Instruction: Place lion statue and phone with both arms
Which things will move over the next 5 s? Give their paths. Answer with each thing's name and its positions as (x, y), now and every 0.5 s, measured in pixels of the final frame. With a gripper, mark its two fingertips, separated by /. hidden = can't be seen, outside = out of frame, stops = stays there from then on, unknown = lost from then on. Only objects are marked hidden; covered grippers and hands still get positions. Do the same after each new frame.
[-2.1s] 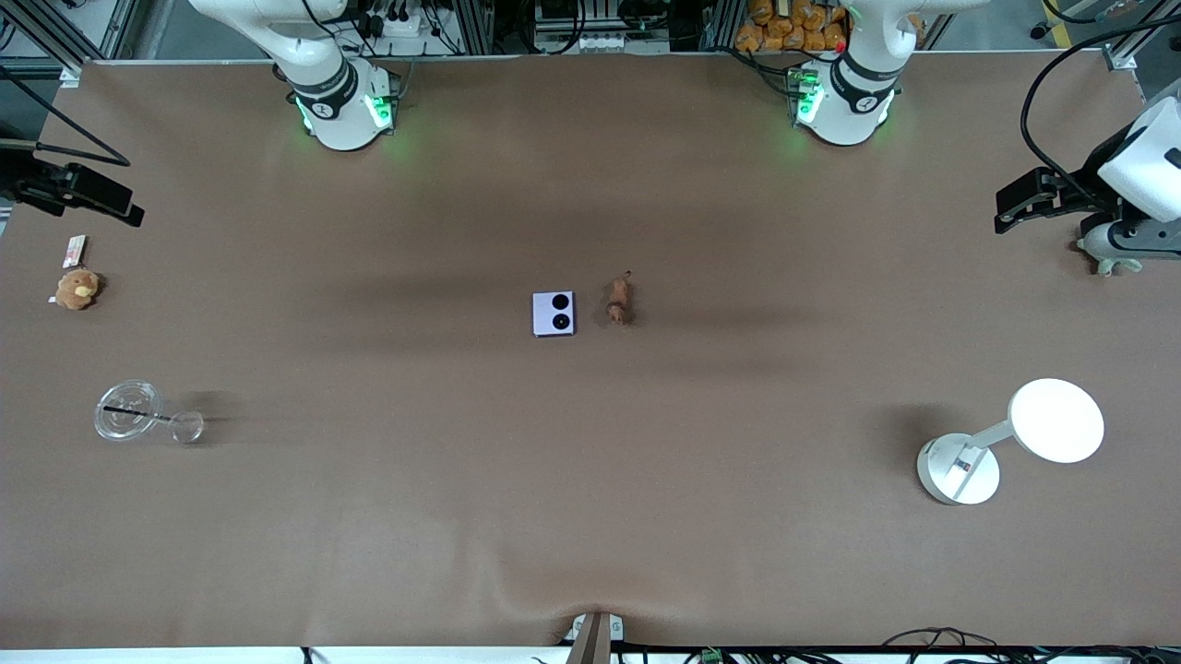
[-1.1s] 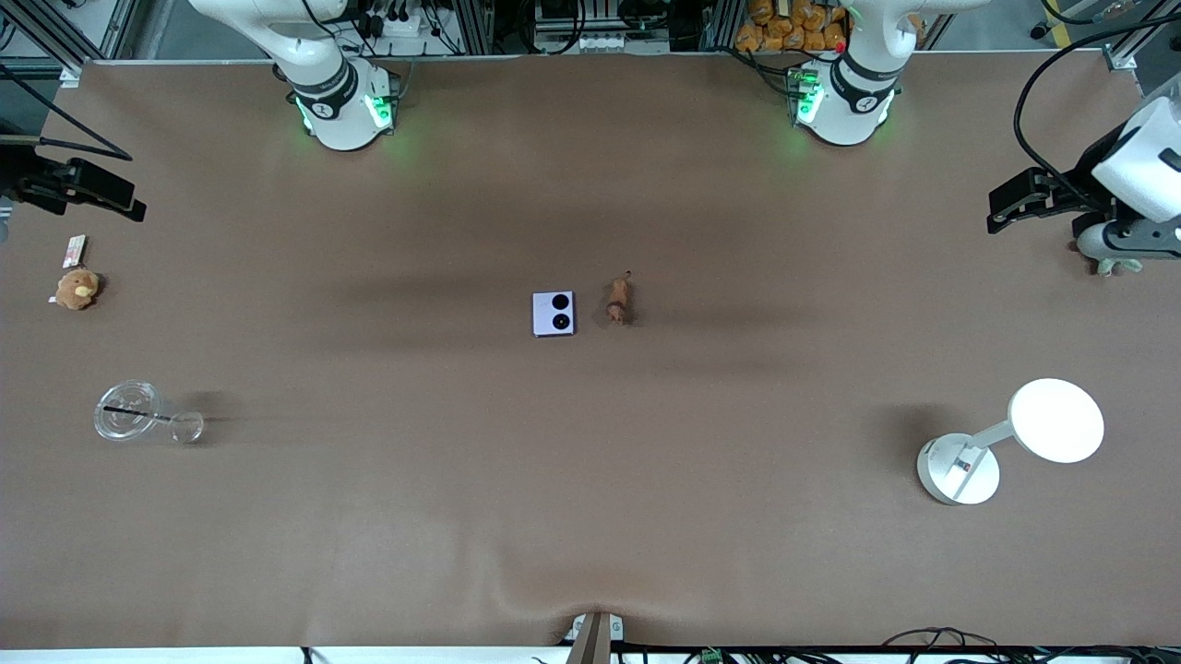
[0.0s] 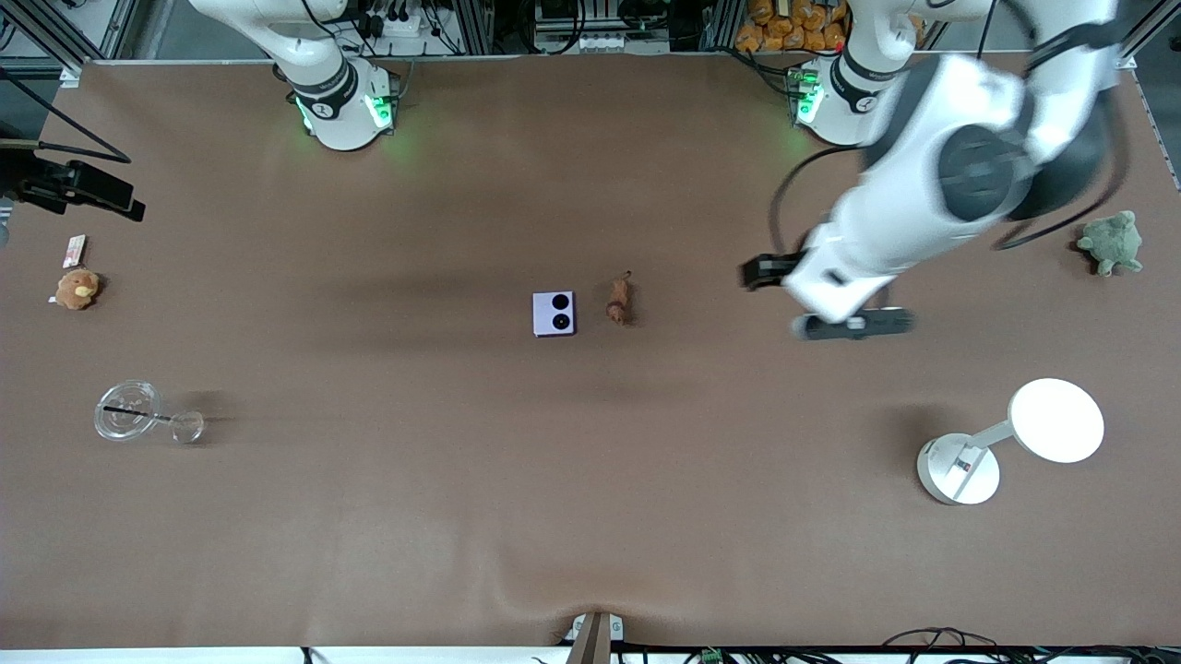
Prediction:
brown lion statue: (618, 299) (618, 299) hidden hidden hidden hidden hidden hidden (873, 419) (869, 439) (867, 443)
robot's left gripper: (747, 287)/(809, 282) (646, 291)/(702, 283) (613, 301)/(664, 291) (605, 315)/(654, 303) (595, 308)/(641, 297) (605, 307)/(627, 302) (617, 335)/(636, 329) (773, 404)/(794, 395) (863, 432)/(884, 426) (849, 452)/(870, 448) (860, 454)/(881, 452)
robot's right gripper: (69, 207)/(141, 214) (69, 208)/(141, 214) (69, 208)/(141, 214) (70, 207)/(142, 213) (72, 207)/(144, 213) (80, 215)/(151, 221) (114, 239)/(182, 243) (236, 265)/(299, 264) (380, 275)/(440, 274) (493, 287)/(546, 292) (530, 295)/(579, 301)

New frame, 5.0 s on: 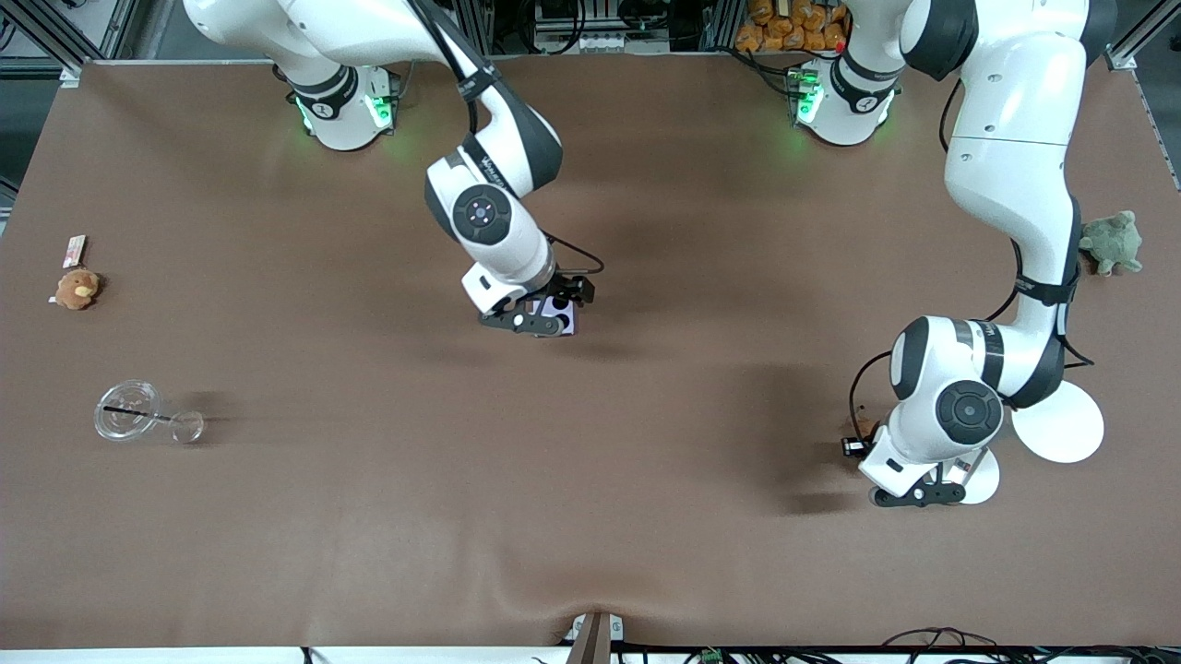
lavender flip phone: (554, 314) (554, 314) (554, 314) (554, 314) (554, 314) (554, 314) (550, 314) (497, 330) (418, 355) (342, 375) (295, 392)
robot's left gripper: (861, 454)/(882, 452) (850, 460)/(900, 455) (897, 441)/(959, 433) (956, 329)/(1029, 332) (1003, 260)/(1084, 264) (1021, 216)/(1105, 220) (1023, 213)/(1107, 219) (1030, 211)/(1115, 217) stops
robot's right gripper: (532, 295)/(580, 301) (536, 292)/(583, 294) (526, 304)/(573, 303) (526, 309)/(572, 307) (528, 310)/(573, 309) (528, 315)/(573, 313) (529, 312)/(568, 311) (484, 324)/(525, 329) (391, 355)/(432, 363) (311, 371)/(351, 379) (280, 392)/(320, 397)

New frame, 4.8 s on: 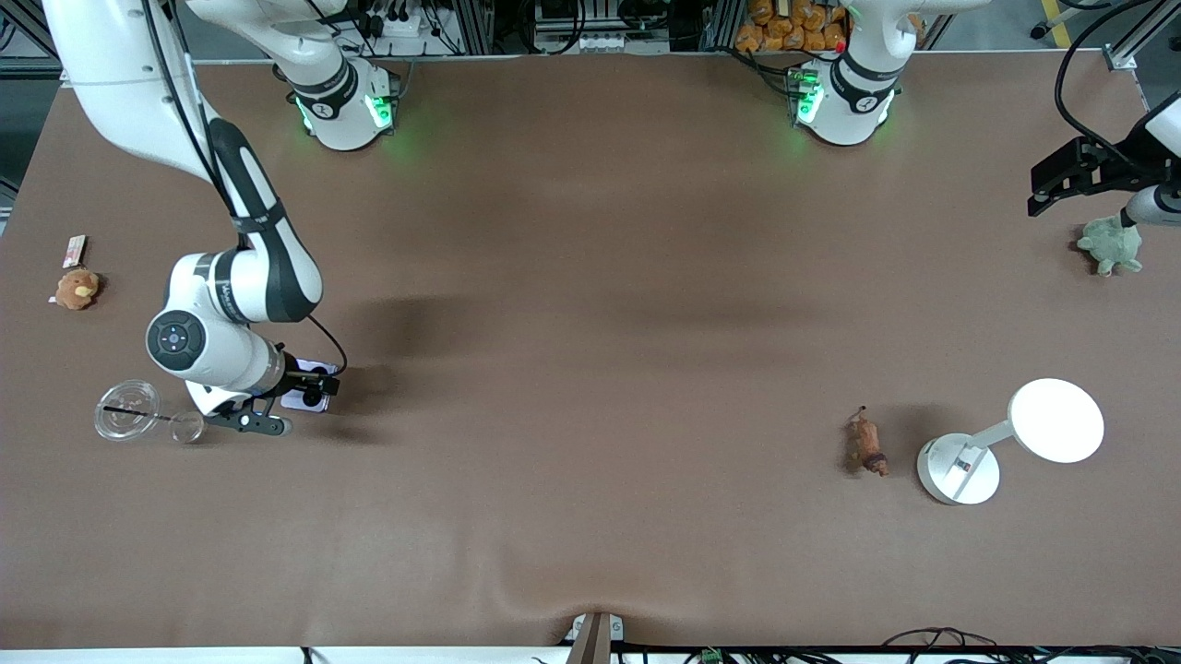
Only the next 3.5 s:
lavender flip phone: (306, 386) (280, 401) stops
robot's right gripper: (288, 383)/(329, 390) (254, 400)/(294, 403) (257, 407)/(300, 409) (241, 415)/(291, 412) (180, 399)/(242, 393) (92, 354)/(168, 346) (25, 243)/(107, 237) (75, 207)/(147, 210)

